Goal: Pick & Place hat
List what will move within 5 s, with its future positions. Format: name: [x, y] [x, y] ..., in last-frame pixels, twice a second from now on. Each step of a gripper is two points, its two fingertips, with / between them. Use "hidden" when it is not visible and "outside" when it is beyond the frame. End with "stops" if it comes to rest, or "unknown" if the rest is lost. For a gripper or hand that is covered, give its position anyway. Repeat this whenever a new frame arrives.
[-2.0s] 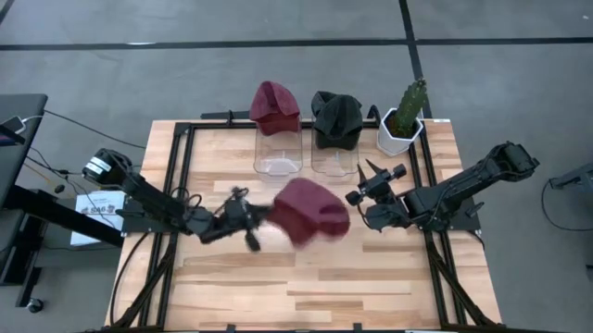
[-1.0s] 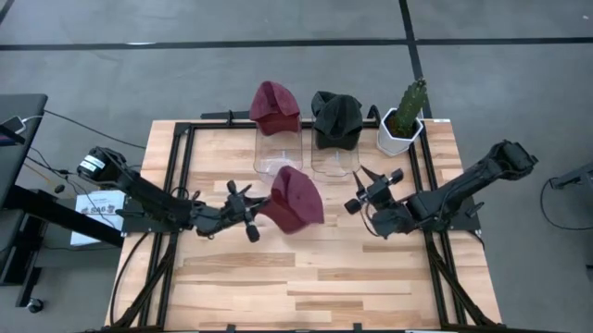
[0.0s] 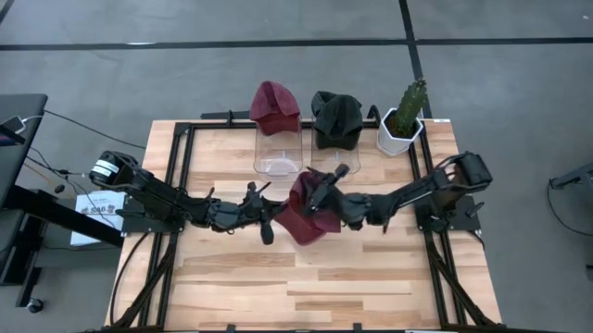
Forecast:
robot's right gripper: [301, 173]/[306, 167] [321, 161]/[326, 156] [331, 151]/[337, 147] [320, 155]/[325, 150] [321, 143]/[327, 138] [314, 163]/[319, 158] [319, 150]/[324, 145] [322, 159]/[328, 154] [326, 179]/[330, 174] [324, 180]/[329, 175] [329, 165]/[336, 159]

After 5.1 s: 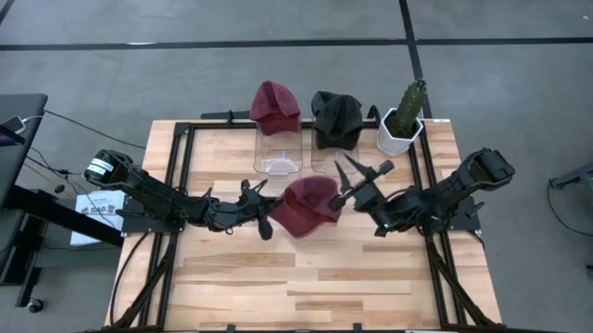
maroon baseball cap: [306, 206] [306, 207] [306, 208] [307, 208] [307, 208] [307, 208] [306, 209] [310, 206] [311, 206] [309, 199] [307, 189]
robot's left gripper: [282, 200]/[282, 200] [281, 197]/[281, 198] [282, 201]/[283, 201] [282, 201]/[283, 201] [282, 200]/[283, 201] [282, 200]/[283, 201] [282, 200]/[283, 201] [284, 209]/[286, 213] [284, 204]/[287, 214] [273, 221]/[274, 229] [271, 229]/[271, 237]
robot's right gripper: [335, 160]/[343, 155] [340, 164]/[347, 158] [335, 194]/[335, 194] [333, 183]/[335, 178] [329, 190]/[333, 177] [329, 187]/[334, 172] [322, 189]/[326, 178] [323, 182]/[323, 181] [318, 188]/[318, 188] [315, 180]/[315, 180] [300, 156]/[300, 156]

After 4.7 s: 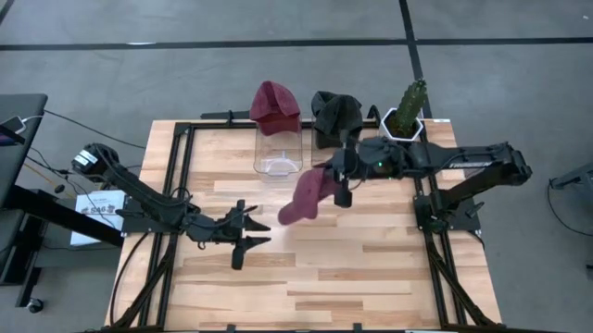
maroon baseball cap: [309, 194] [306, 186] [304, 177] [302, 168] [305, 176] [302, 171] [301, 161] [301, 163] stops
robot's left gripper: [271, 229]/[271, 238] [270, 227]/[271, 235] [268, 232]/[268, 241] [268, 202]/[271, 210] [275, 195]/[276, 204] [277, 164]/[280, 172] [282, 162]/[287, 173] [281, 156]/[287, 166] [281, 149]/[288, 159] [282, 145]/[289, 154] [282, 143]/[284, 145]
robot's right gripper: [314, 169]/[314, 169] [288, 145]/[288, 145] [276, 129]/[277, 128] [290, 149]/[290, 148] [293, 164]/[293, 164] [295, 151]/[295, 151] [293, 140]/[293, 139] [295, 141]/[295, 140] [291, 146]/[291, 145] [290, 148]/[291, 147] [290, 152]/[291, 151]

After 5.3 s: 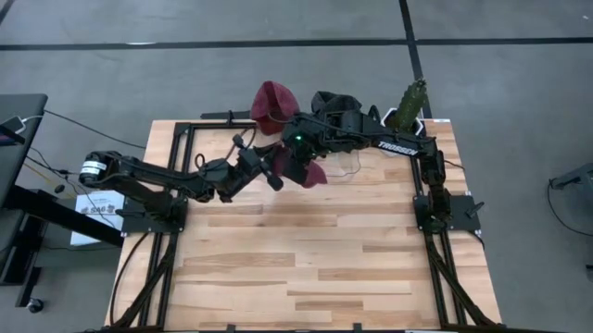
maroon baseball cap: [296, 164] [291, 162] [286, 160] [283, 162] [283, 170] [285, 173] [287, 170] [288, 167] [288, 160] [289, 147] [287, 142]
robot's left gripper: [281, 143]/[281, 143] [265, 139]/[265, 139] [263, 141]/[263, 141] [267, 145]/[270, 150] [267, 156]/[271, 162] [283, 156]/[286, 163] [279, 154]/[281, 157] [280, 153]/[280, 153] [278, 146]/[278, 146] [276, 130]/[276, 130] [282, 127]/[282, 127]
robot's right gripper: [289, 154]/[291, 150] [288, 157]/[292, 147] [288, 152]/[288, 152] [289, 158]/[289, 158] [295, 169]/[295, 169] [293, 172]/[293, 172] [294, 172]/[294, 172] [293, 169]/[294, 167] [301, 166]/[303, 156] [316, 144]/[319, 132] [321, 150]/[324, 138]

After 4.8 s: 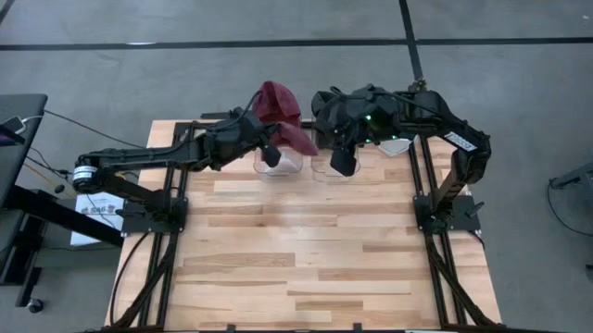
maroon baseball cap: [289, 140] [284, 144] [280, 139] [278, 130] [276, 121] [275, 119] [276, 121] [274, 121] [272, 121] [275, 140] [278, 154]
robot's left gripper: [280, 124]/[280, 124] [278, 127]/[278, 127] [269, 118]/[269, 118] [264, 110]/[264, 110] [265, 99]/[265, 99] [259, 95]/[260, 95] [258, 98]/[266, 103] [250, 99]/[261, 108] [237, 96]/[250, 101] stops

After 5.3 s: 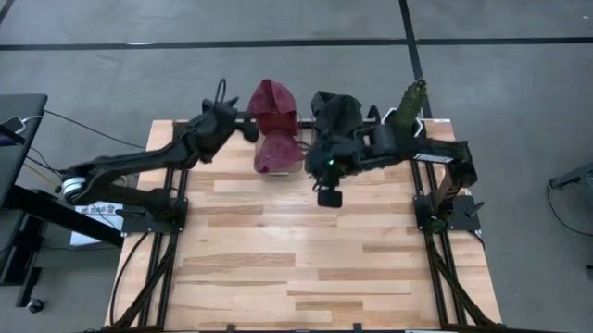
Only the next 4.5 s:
maroon baseball cap: [278, 154] [278, 154] [278, 154] [277, 153] [276, 152] [275, 138] [278, 154] [276, 153] [275, 152] [274, 146]
robot's left gripper: [239, 97]/[254, 106] [251, 170]/[258, 184] [251, 185]/[256, 200] stops
robot's right gripper: [312, 175]/[312, 169] [284, 210]/[284, 210] [278, 188]/[278, 188] [271, 185]/[271, 185] [272, 163]/[272, 163] [276, 130]/[276, 130] [280, 103]/[280, 103] [270, 140]/[270, 140] [269, 172]/[269, 172] [275, 146]/[275, 146]

